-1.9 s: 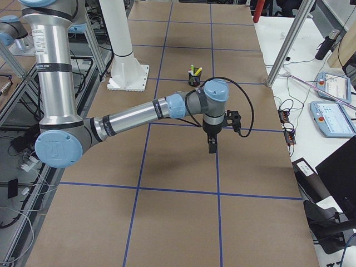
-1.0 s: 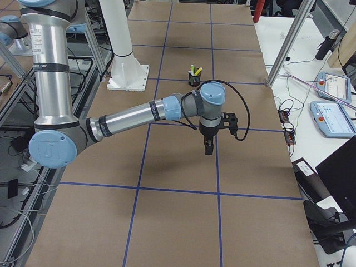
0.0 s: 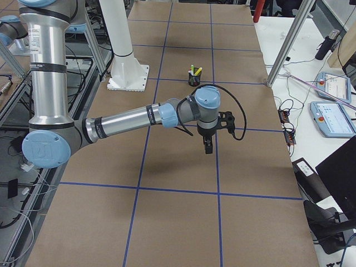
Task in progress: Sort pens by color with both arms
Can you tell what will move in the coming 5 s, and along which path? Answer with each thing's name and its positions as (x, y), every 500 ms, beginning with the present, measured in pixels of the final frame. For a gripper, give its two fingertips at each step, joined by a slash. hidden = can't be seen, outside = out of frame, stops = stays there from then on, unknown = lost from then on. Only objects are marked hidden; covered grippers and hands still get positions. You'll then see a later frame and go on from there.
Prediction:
robot's right gripper: (205, 135)/(208, 152) (205, 133)/(207, 150) (207, 121)/(208, 137) (209, 94)/(206, 109) (202, 70)/(196, 83) (191, 55)/(183, 66) (191, 52)/(182, 62) (192, 57)/(183, 66) (194, 61)/(185, 68) (194, 64)/(186, 71) (193, 67)/(187, 73)

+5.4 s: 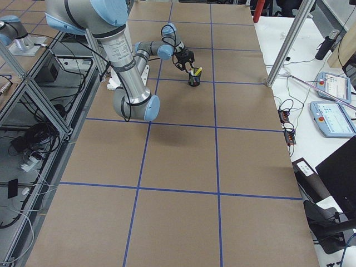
blue pen: hidden hidden hidden (193, 76) (194, 71) (199, 70) (216, 78) (234, 86) (243, 91) (244, 94) (245, 98)
robot's right gripper: (193, 69)/(188, 72) (191, 71)/(189, 73) (192, 71)/(189, 73) (193, 71)/(190, 73) (193, 69)/(191, 71) (192, 61)/(190, 63) (200, 57)/(198, 59) (229, 75)/(227, 77) (244, 90)/(242, 92) (247, 90)/(244, 94) (246, 82)/(237, 92)

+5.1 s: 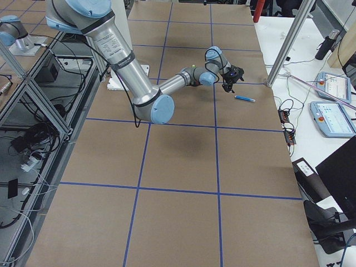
robot's left gripper: (206, 1)/(205, 4) (207, 19)/(210, 23) (196, 42)/(202, 46) (188, 57)/(196, 60) (187, 62)/(195, 65) (186, 66)/(193, 69) (186, 68)/(191, 70) (186, 69)/(190, 70) (186, 69)/(190, 70) stops
robot's right gripper: (243, 82)/(235, 92) (236, 87)/(229, 99) (233, 101)/(227, 113) (227, 112)/(222, 126) (225, 113)/(221, 127) (225, 114)/(220, 128) stops

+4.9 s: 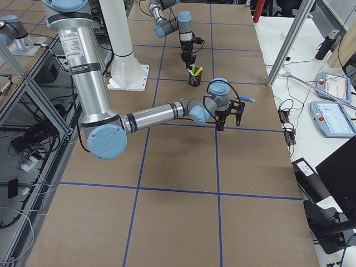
white marker with red cap: (193, 76) (198, 66) (203, 56) (216, 57) (238, 69) (244, 77) (244, 83) (243, 88) stops
robot's left gripper: (188, 69)/(192, 70) (190, 68)/(191, 69) (194, 53)/(196, 53) (210, 47)/(212, 46) (233, 65)/(234, 64) (239, 75)/(241, 74) (238, 79)/(240, 79) (235, 77)/(242, 76) (235, 58)/(243, 55) (233, 35)/(241, 32) (228, 24)/(235, 20)
robot's right gripper: (226, 116)/(222, 130) (227, 116)/(222, 130) (227, 116)/(222, 130) (228, 116)/(223, 130) (228, 116)/(223, 129) (227, 117)/(223, 130) (227, 116)/(222, 130) (226, 107)/(221, 120) (216, 78)/(209, 89) (212, 59)/(203, 68) (205, 56)/(197, 64)

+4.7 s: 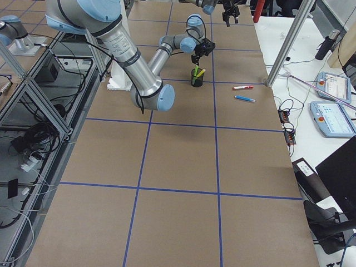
green highlighter: (195, 74) (195, 74) (195, 74) (195, 74) (195, 74) (195, 74) (195, 74) (195, 74) (200, 64) (207, 51) (222, 49)
robot's left gripper: (230, 28)/(238, 25) (227, 23)/(234, 19) (225, 22)/(232, 19) (224, 22)/(231, 19) (224, 22)/(231, 19) (223, 22)/(230, 19) stops
robot's right gripper: (208, 57)/(199, 66) (201, 57)/(195, 64) (196, 61)/(194, 65) (195, 64)/(195, 67) (195, 66)/(195, 68) (196, 67)/(196, 69) (197, 68)/(197, 69) (197, 68)/(197, 69) (199, 65)/(199, 66) (207, 46)/(207, 47) (224, 40)/(224, 41)

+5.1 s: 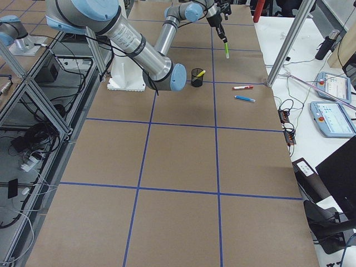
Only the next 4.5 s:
green highlighter: (226, 50) (232, 59) (238, 69) (241, 77) (238, 81) stops
robot's left gripper: (219, 23)/(225, 20) (211, 20)/(216, 16) (208, 18)/(213, 14) (208, 18)/(213, 14) (208, 19)/(213, 15) (210, 19)/(216, 15) (210, 24)/(218, 22) (206, 34)/(216, 35) (203, 43)/(211, 48) (206, 49)/(209, 57)
robot's right gripper: (229, 43)/(229, 45) (243, 56)/(244, 58) (244, 67)/(244, 68) (239, 71)/(239, 73) (239, 69)/(240, 72) (238, 54)/(240, 63) (232, 70)/(233, 82) (225, 94)/(224, 108) (220, 103)/(220, 116) (219, 105)/(219, 119)

